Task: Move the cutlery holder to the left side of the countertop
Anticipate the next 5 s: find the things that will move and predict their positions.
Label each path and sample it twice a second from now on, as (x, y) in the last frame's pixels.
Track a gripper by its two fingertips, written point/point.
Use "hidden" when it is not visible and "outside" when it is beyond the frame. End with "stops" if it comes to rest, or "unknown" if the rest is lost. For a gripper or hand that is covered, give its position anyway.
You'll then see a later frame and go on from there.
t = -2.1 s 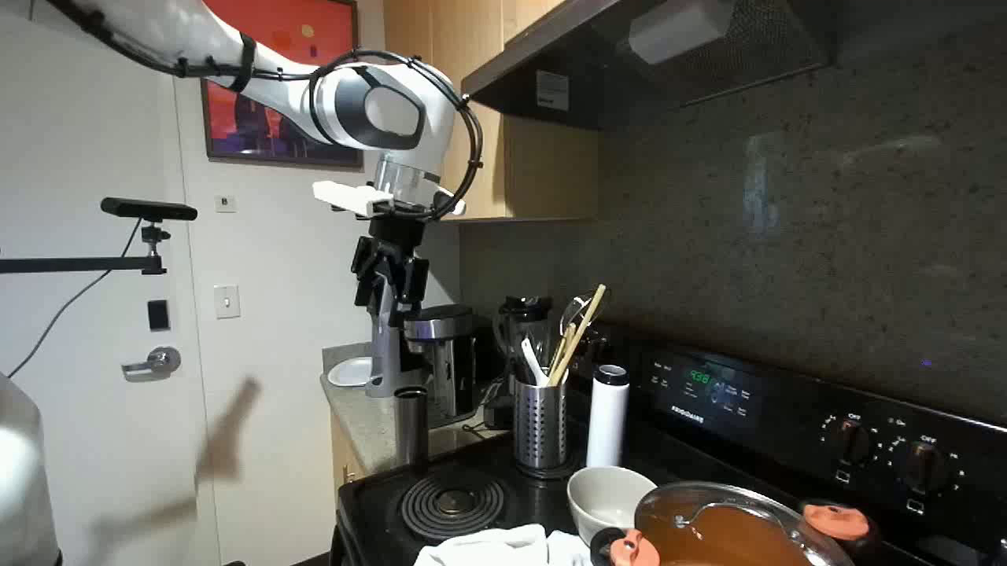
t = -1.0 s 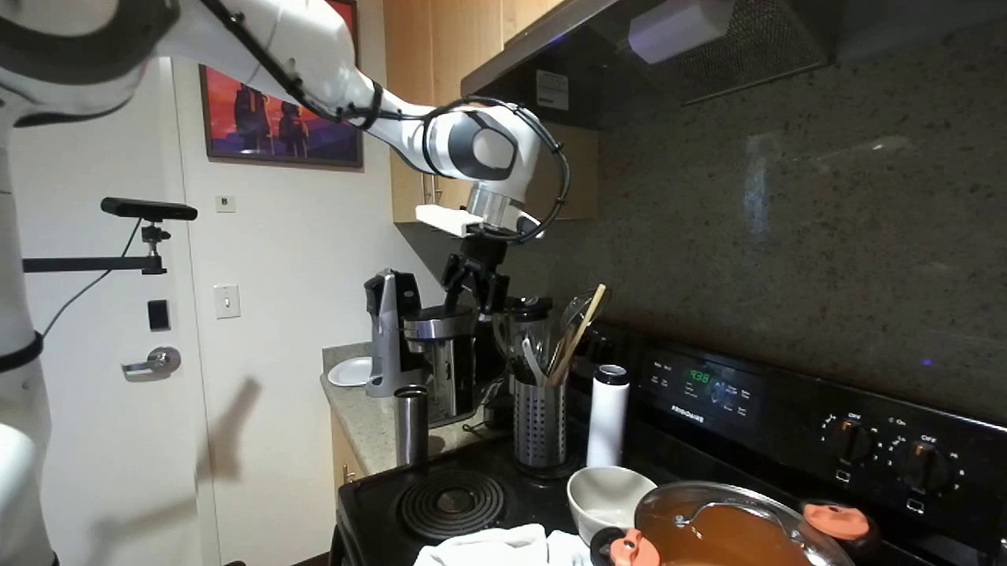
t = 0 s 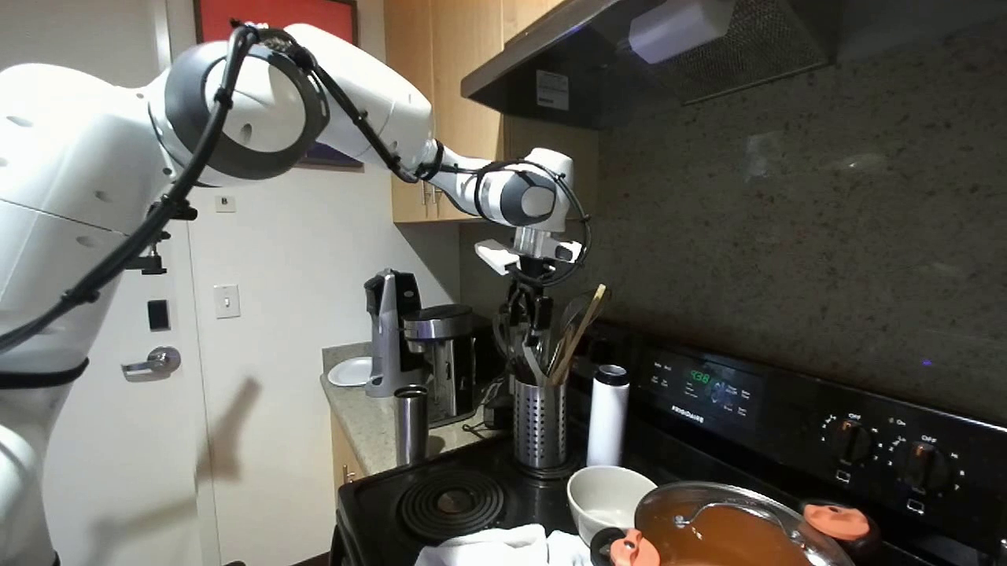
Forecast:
perforated steel cutlery holder: (540, 423) (540, 423) (540, 423) (540, 423) (540, 423) (540, 423) (540, 423) (533, 420) (522, 415) (510, 410) (476, 396)
gripper: (532, 345)/(514, 326) (549, 357)/(534, 339) (550, 385)/(537, 366) (544, 405)/(533, 384) (546, 398)/(538, 376) (539, 413)/(532, 392) (542, 410)/(537, 396) (537, 404)/(536, 402) (531, 401)/(531, 400) (517, 389)/(517, 388) (491, 368)/(491, 367)

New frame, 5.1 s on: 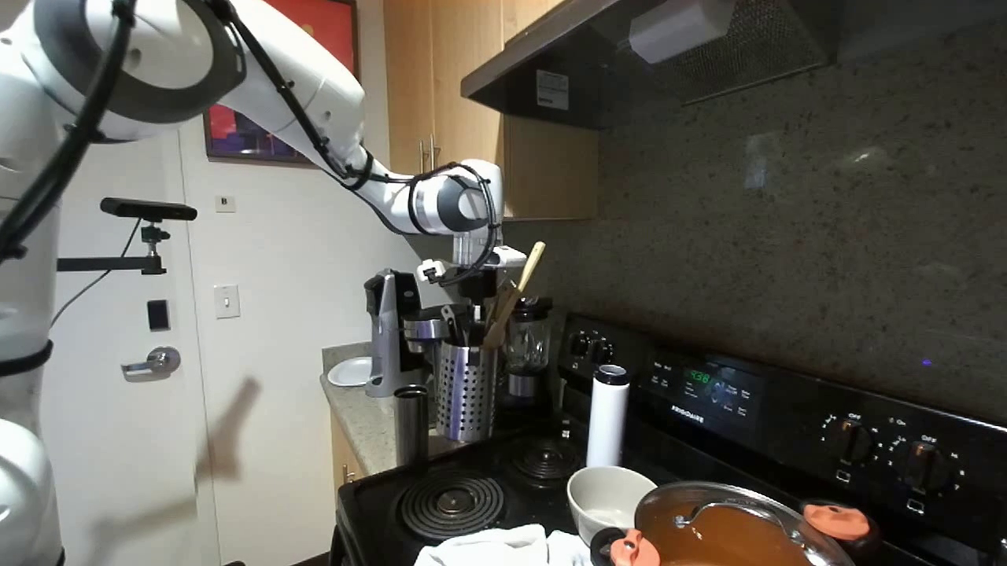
perforated steel cutlery holder: (466, 392) (402, 380) (365, 365) (341, 349) (341, 344) (352, 363) (363, 380) (377, 398) (383, 410) stops
gripper: (476, 364)/(476, 363) (415, 352)/(414, 351) (379, 340)/(379, 339) (360, 325)/(359, 324) (359, 323)/(358, 323) (370, 344)/(369, 343) (379, 357)/(378, 356) (397, 378)/(396, 377) stops

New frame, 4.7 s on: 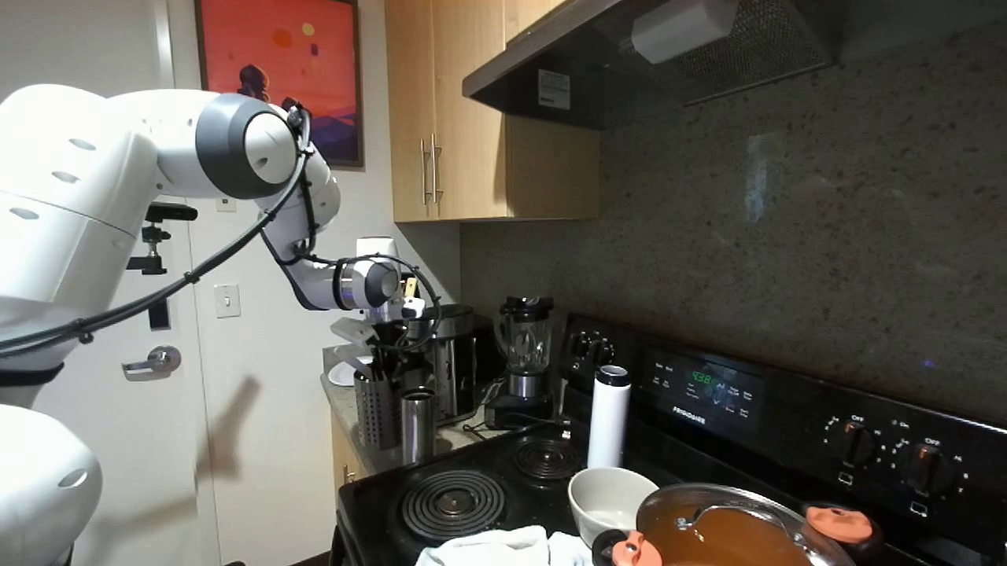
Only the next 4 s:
gripper: (396, 387)/(395, 387) (395, 384)/(394, 383) (398, 395)/(397, 395) (401, 401)/(400, 401) (403, 399)/(402, 398) (410, 384)/(400, 378) (416, 377)/(398, 366) (427, 353)/(409, 342) (454, 336)/(440, 328)

